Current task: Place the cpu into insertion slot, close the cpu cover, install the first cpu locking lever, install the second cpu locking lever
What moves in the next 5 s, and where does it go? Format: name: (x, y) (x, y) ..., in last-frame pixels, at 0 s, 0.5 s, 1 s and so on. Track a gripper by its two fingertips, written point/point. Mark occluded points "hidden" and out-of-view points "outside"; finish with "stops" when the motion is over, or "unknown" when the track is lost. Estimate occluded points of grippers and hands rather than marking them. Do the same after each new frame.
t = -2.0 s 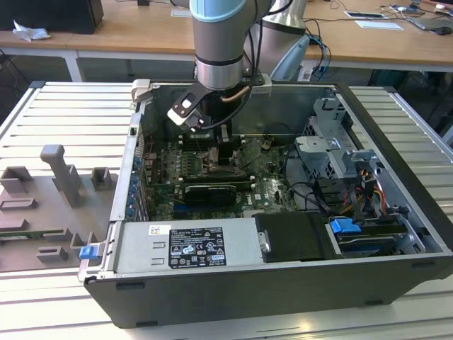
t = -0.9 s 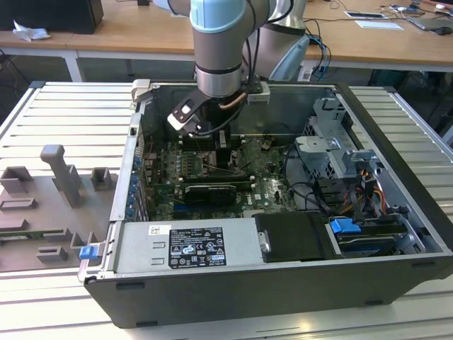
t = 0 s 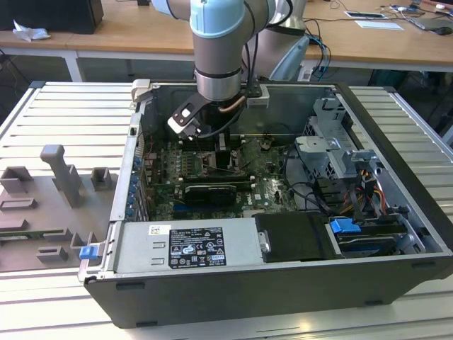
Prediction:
gripper: (222, 172)/(221, 158) (222, 172)/(221, 158) (222, 172)/(221, 158) (223, 173)/(221, 157) (223, 173)/(221, 157) (223, 172)/(221, 156) (223, 170)/(221, 153) (222, 160)/(222, 160) (223, 159)/(223, 159) (223, 157)/(223, 156) (223, 154)/(223, 154)

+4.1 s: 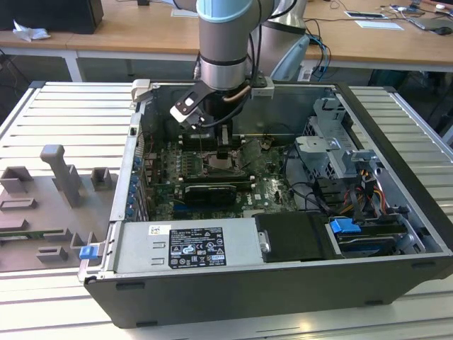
gripper: (223, 159)/(223, 159) (223, 156)/(223, 156) (223, 152)/(223, 152) (225, 140)/(225, 140) (234, 140)/(234, 140) (240, 140)/(240, 140) (242, 141)/(241, 141) (250, 142)/(250, 142) (256, 142)/(256, 142) (263, 143)/(263, 142) (267, 144)/(267, 144)

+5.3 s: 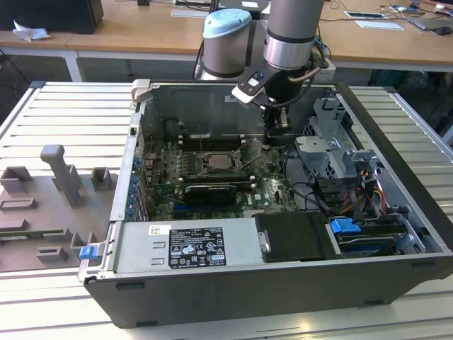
metal CPU cover: (249, 153) (247, 152) (245, 152) (243, 151) (240, 150) (235, 153) (229, 157) (223, 160) stops
gripper: (268, 144)/(268, 144) (269, 148)/(269, 148) (267, 148)/(267, 148) (264, 147)/(264, 147) (256, 147)/(256, 147) (248, 148)/(248, 147) (239, 148)/(239, 148) (232, 150)/(232, 149) (228, 152)/(228, 152) (225, 155)/(225, 155) (221, 156)/(221, 155)

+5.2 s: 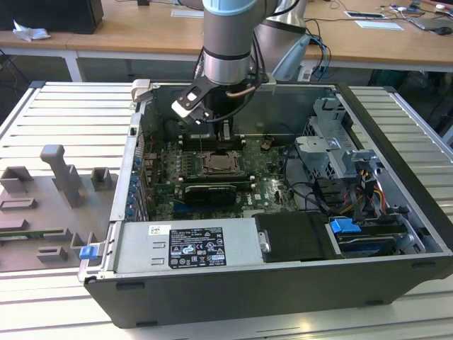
gripper: (220, 156)/(220, 155) (217, 156)/(217, 155) (216, 155)/(216, 154) (216, 146)/(216, 145) (217, 141)/(217, 141) stops

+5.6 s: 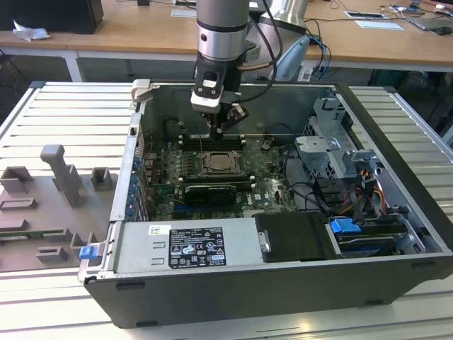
gripper: (217, 141)/(217, 141) (217, 141)/(217, 141) (217, 141)/(216, 141) (217, 141)/(216, 141) (217, 141)/(216, 141) (216, 141)/(216, 141) (216, 141)/(216, 141) (214, 141)/(213, 141) (207, 142)/(206, 142) (204, 142)/(204, 142) (201, 142)/(200, 142)

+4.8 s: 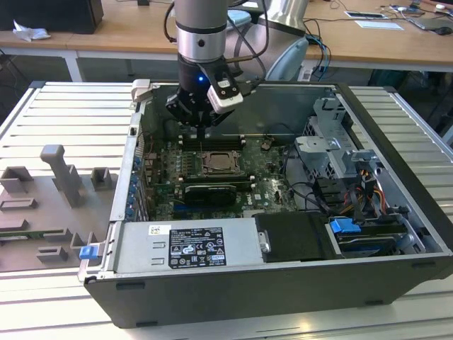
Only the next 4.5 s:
thin metal locking lever: (201, 140) (201, 140) (201, 140) (201, 140) (201, 140) (202, 140) (205, 141) (213, 143) stops
gripper: (202, 142)/(202, 142) (198, 142)/(198, 142) (197, 142)/(196, 142) (195, 139)/(195, 139) (195, 136)/(195, 136) (196, 135)/(196, 135) (202, 135)/(202, 135) (208, 137)/(208, 137) (209, 137)/(209, 137) (212, 137)/(212, 137)

